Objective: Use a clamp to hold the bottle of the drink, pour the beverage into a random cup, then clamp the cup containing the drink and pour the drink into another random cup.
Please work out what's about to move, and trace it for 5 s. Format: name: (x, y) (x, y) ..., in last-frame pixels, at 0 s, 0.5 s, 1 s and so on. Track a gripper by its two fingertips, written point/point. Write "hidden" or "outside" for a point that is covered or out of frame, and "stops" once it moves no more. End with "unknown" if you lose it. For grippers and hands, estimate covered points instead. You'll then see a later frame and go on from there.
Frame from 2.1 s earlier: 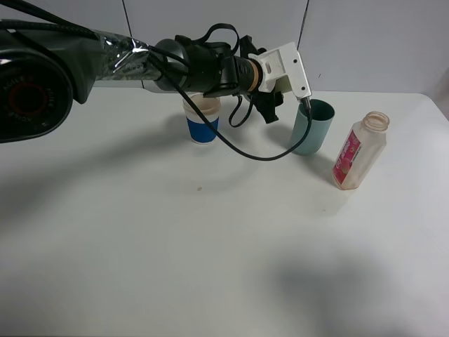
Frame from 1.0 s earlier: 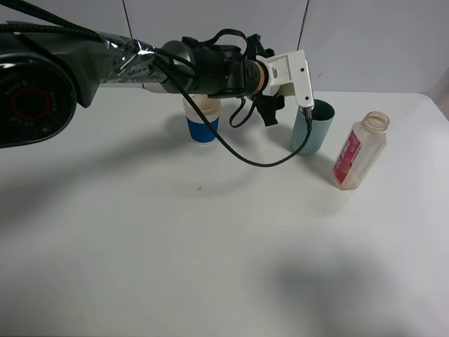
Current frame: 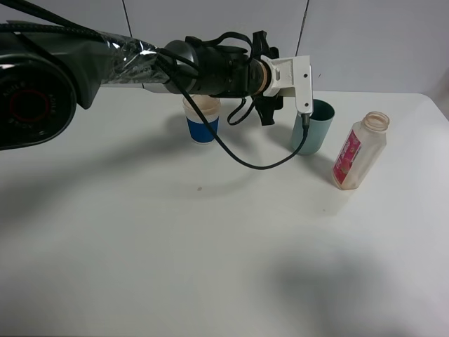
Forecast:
pale green cup: (276, 83) (281, 79) (285, 77) (288, 77) (289, 76) (290, 75) (291, 74) (292, 74) (301, 68) (307, 62) (308, 61)
black gripper: (279, 60)/(281, 103) (284, 56)/(285, 99) (290, 54)/(289, 98) (293, 54)/(289, 99) (294, 53)/(288, 98) (296, 53)/(287, 97) (297, 53)/(286, 97) (300, 53)/(285, 96) (310, 45)/(291, 89) (317, 38)/(296, 83) (318, 37)/(295, 81)

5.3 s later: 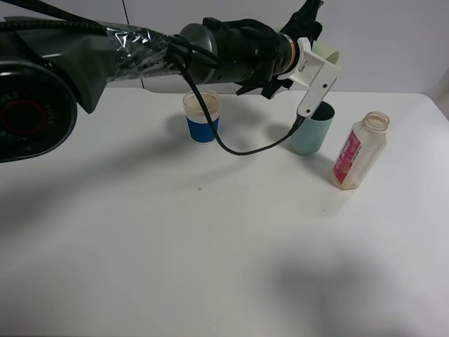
pale green cup: (309, 60) (302, 60) (295, 60) (289, 60) (289, 60) (277, 68) (258, 82) (243, 98) (231, 116) (221, 133) (221, 147)
black gripper: (319, 36)/(295, 80) (308, 36)/(297, 80) (297, 36)/(300, 80) (287, 37)/(302, 78) (277, 44)/(305, 72) (261, 56)/(294, 77) (240, 72)/(274, 89) (225, 91)/(260, 106) (215, 112)/(250, 127) (206, 132)/(241, 146) (205, 145)/(240, 159)

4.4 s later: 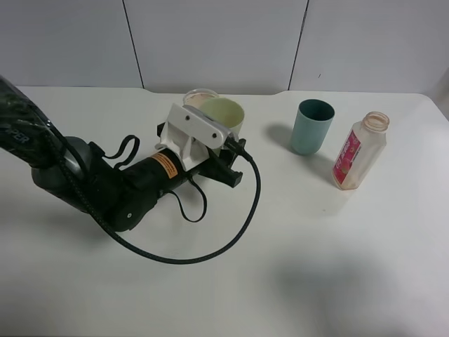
pale green cup: (221, 131) (221, 144) (220, 158) (230, 149) (231, 149) (231, 149) (230, 151) stops
black gripper: (206, 129)/(241, 143) (206, 143)/(240, 157) (205, 156)/(239, 170) (216, 147)/(249, 159) (216, 147)/(250, 158) (216, 147)/(250, 158) (209, 143)/(253, 156) (200, 137)/(259, 148) (194, 121)/(258, 129) (184, 100)/(252, 106) (155, 61)/(233, 66)

